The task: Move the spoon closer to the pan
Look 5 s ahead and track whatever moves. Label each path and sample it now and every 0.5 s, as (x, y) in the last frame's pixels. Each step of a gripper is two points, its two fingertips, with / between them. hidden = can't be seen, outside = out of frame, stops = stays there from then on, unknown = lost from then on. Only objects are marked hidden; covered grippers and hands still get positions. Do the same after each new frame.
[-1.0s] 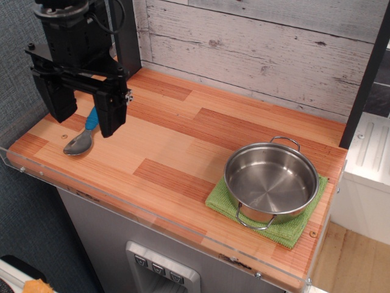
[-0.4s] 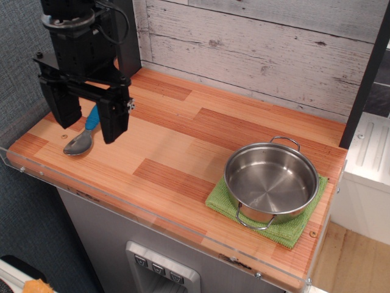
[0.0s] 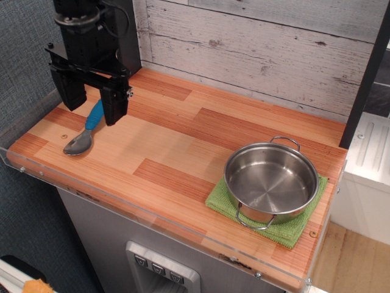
spoon with blue handle: (93, 121) (93, 121) (93, 121) (96, 122) (92, 124) (98, 127) (130, 122) (164, 146) (177, 154) (175, 160) (175, 161)
black robot gripper: (77, 106)/(113, 123) (87, 103)/(119, 118) (90, 112)/(118, 125) (97, 111)/(115, 119) (95, 112)/(112, 120) (101, 116)/(118, 124) (133, 109)/(151, 118) (169, 131)/(187, 140) (182, 139)/(200, 148) (179, 143)/(198, 154) (174, 140)/(200, 156)

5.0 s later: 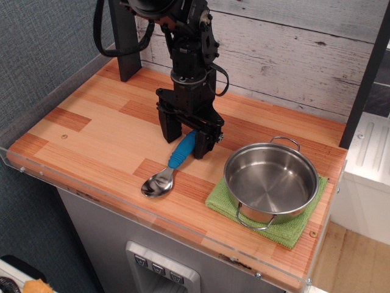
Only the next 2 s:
black robot gripper: (174, 140)/(200, 156) (169, 131)/(198, 149) (155, 100)/(190, 116) (102, 103)/(139, 118) (49, 106)/(88, 121)

